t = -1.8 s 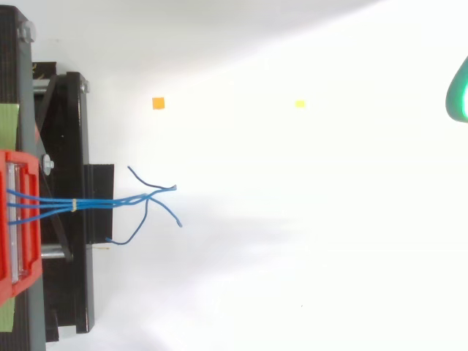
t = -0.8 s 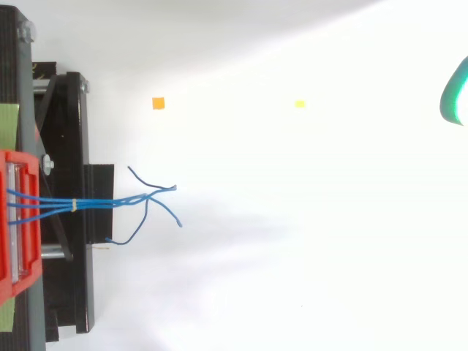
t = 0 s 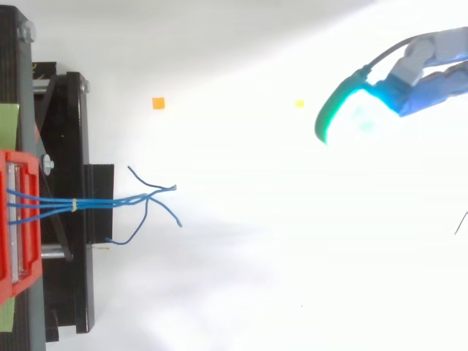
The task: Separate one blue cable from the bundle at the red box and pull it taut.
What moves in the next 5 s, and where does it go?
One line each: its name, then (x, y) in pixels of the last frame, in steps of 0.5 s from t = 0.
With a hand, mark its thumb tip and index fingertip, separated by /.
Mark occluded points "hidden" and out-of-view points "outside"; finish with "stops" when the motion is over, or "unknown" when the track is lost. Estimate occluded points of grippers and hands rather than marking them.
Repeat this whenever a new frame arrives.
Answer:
robot hand with glowing fingertips: (467, 241)/(342, 148) (350, 227)/(242, 167) (313, 195)/(218, 135) (284, 186)/(201, 128) (256, 177)/(185, 121) (228, 187)/(164, 134) (200, 196)/(142, 146) (173, 206)/(121, 159) (154, 226)/(101, 190) (135, 246)/(82, 221) (128, 261)/(74, 242)

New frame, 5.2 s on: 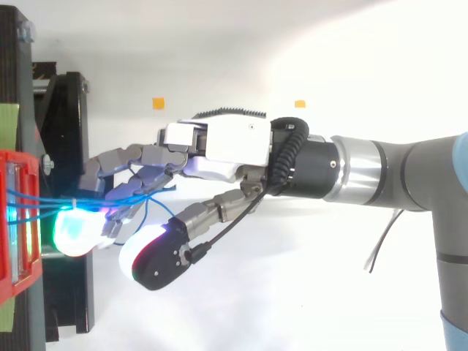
robot hand with glowing fingertips: (127, 266)/(73, 249) (127, 260)/(67, 249) (123, 248)/(71, 240) (121, 238)/(75, 233) (127, 235)/(82, 234) (129, 235)/(85, 235) (125, 230)/(80, 230) (119, 230)/(79, 230) (113, 230)/(79, 231) (109, 231)/(81, 234) (106, 232)/(82, 237)

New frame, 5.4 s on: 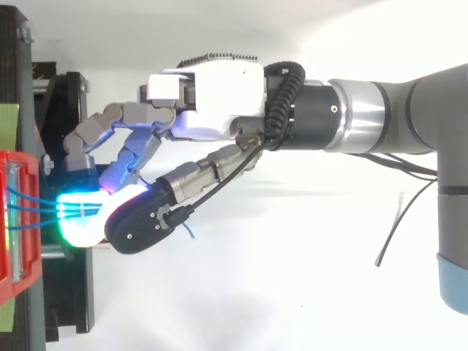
blue cable with yellow tag: (102, 213) (104, 212) (105, 211) (106, 217) (106, 221) (110, 222) (111, 223) (109, 213) (108, 196) (107, 179) (106, 162)
plain blue cable: (99, 204) (100, 203) (101, 201) (101, 205) (101, 207) (102, 207) (104, 199) (105, 189) (104, 180) (103, 171) (102, 159)
plain blue cable: (98, 211) (99, 210) (99, 209) (99, 213) (99, 214) (101, 214) (103, 210) (104, 201) (104, 190) (103, 179) (103, 166)
robot hand with glowing fingertips: (102, 233)/(83, 240) (100, 229)/(84, 239) (98, 225)/(85, 237) (104, 237)/(88, 239) (107, 245)/(92, 241) (107, 244)/(96, 242) (108, 246)/(97, 244) (110, 245)/(99, 246) (110, 240)/(101, 246) (110, 235)/(103, 246) (104, 207)/(99, 223)

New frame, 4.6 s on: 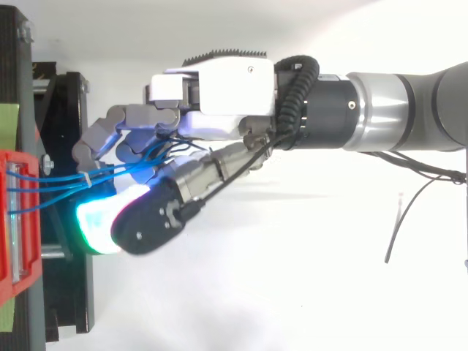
blue cable with yellow tag: (107, 175) (106, 159) (106, 143) (107, 139) (109, 134) (110, 128) (112, 122) (112, 120) (111, 117) (110, 112) (107, 105)
plain blue cable: (102, 169) (102, 157) (101, 145) (102, 142) (104, 138) (105, 133) (107, 128) (106, 127) (106, 126) (105, 122) (102, 116)
plain blue cable: (103, 177) (102, 163) (102, 148) (103, 146) (104, 142) (106, 136) (107, 131) (106, 130) (106, 129) (105, 124) (102, 118)
robot hand with glowing fingertips: (110, 234)/(104, 246) (102, 200)/(98, 217) (95, 165)/(93, 188) (106, 158)/(102, 186) (116, 155)/(109, 181) (126, 156)/(112, 172) (135, 156)/(116, 162) (134, 151)/(115, 156) (134, 146)/(115, 149) (131, 136)/(112, 140) (123, 123)/(104, 129)

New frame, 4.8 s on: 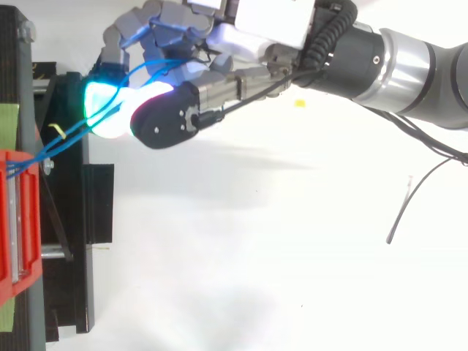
blue cable with yellow tag: (108, 107) (105, 103) (105, 113) (108, 135) (110, 139) (110, 141) (110, 143) (110, 148) (112, 156) (112, 161) (112, 165)
plain blue cable: (103, 116) (101, 116) (101, 125) (103, 143) (105, 149) (105, 151) (105, 155) (105, 160) (106, 170) (107, 191) (107, 201)
plain blue cable: (103, 118) (101, 118) (101, 127) (104, 146) (105, 153) (105, 156) (106, 171) (107, 189) (107, 195) (107, 201) (107, 206)
robot hand with glowing fingertips: (128, 127)/(109, 132) (116, 117)/(97, 126) (104, 126)/(91, 139) (99, 160)/(91, 167) (114, 187)/(95, 173) (103, 153)/(98, 175) (109, 189)/(100, 177) (110, 175)/(101, 181) (98, 177)/(103, 186) (113, 218)/(101, 192) (111, 207)/(97, 198)

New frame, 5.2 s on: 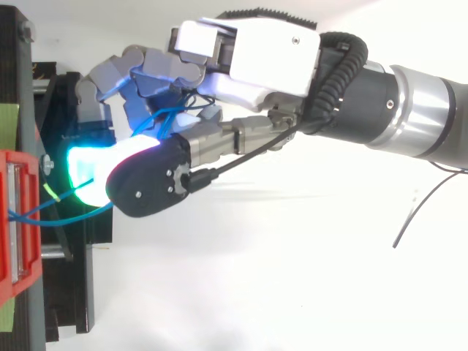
blue cable with yellow tag: (112, 167) (113, 170) (114, 170) (116, 172) (121, 188) (135, 211) (154, 211) (155, 210) (156, 212) (156, 217) (156, 217)
plain blue cable: (107, 203) (106, 205) (97, 210) (90, 214) (94, 218) (97, 221) (96, 203) (95, 197) (94, 193) stops
plain blue cable: (107, 207) (106, 211) (94, 220) (86, 226) (94, 225) (97, 230) (98, 211) (97, 205) stops
robot hand with glowing fingertips: (105, 189)/(96, 200) (94, 200)/(97, 203) (94, 202)/(90, 203) (95, 206)/(88, 204) (109, 218)/(108, 215) (142, 229)/(145, 228) (180, 223)/(179, 223) (201, 206)/(196, 220) (213, 202)/(208, 223) (213, 211)/(209, 229) (213, 211)/(209, 229)

